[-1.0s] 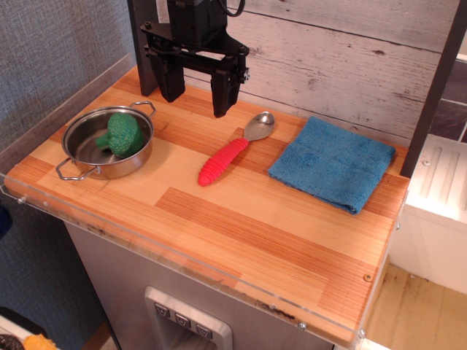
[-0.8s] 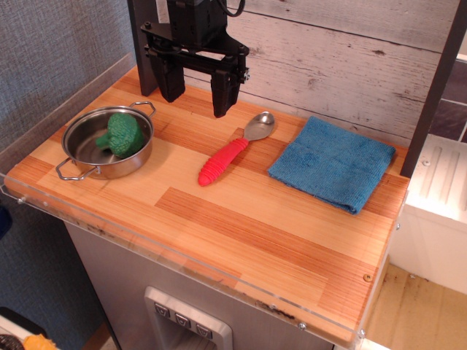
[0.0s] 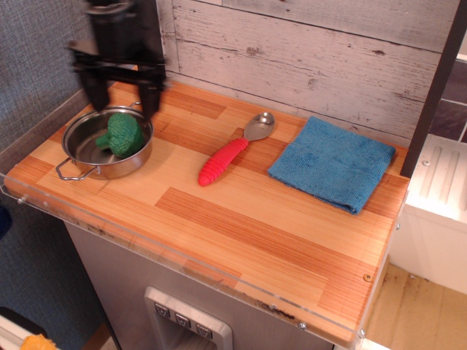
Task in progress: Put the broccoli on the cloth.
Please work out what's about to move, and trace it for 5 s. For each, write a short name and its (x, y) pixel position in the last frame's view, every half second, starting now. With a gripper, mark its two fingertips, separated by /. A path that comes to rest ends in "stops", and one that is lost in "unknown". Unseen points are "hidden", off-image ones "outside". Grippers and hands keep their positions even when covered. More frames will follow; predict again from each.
green broccoli: (121, 136) (121, 136) (121, 136) (120, 135) (119, 133) (136, 88) (232, 69) (333, 95) (340, 113) (333, 148) (330, 155)
black gripper: (100, 110)/(148, 119) (85, 119)/(132, 129) (97, 128)/(141, 140) (98, 135)/(140, 147) (101, 138)/(139, 148) (118, 93)/(158, 104) (215, 74)/(252, 87) (311, 101)/(357, 113) (318, 120)/(366, 129) (308, 139)/(361, 147) (309, 141)/(366, 152)

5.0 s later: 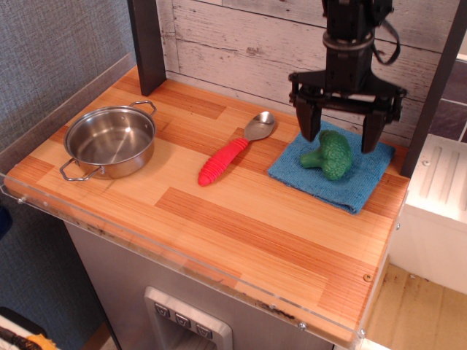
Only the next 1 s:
black gripper: (309, 141)/(366, 152) (260, 99)/(319, 110) (225, 112)/(278, 127)

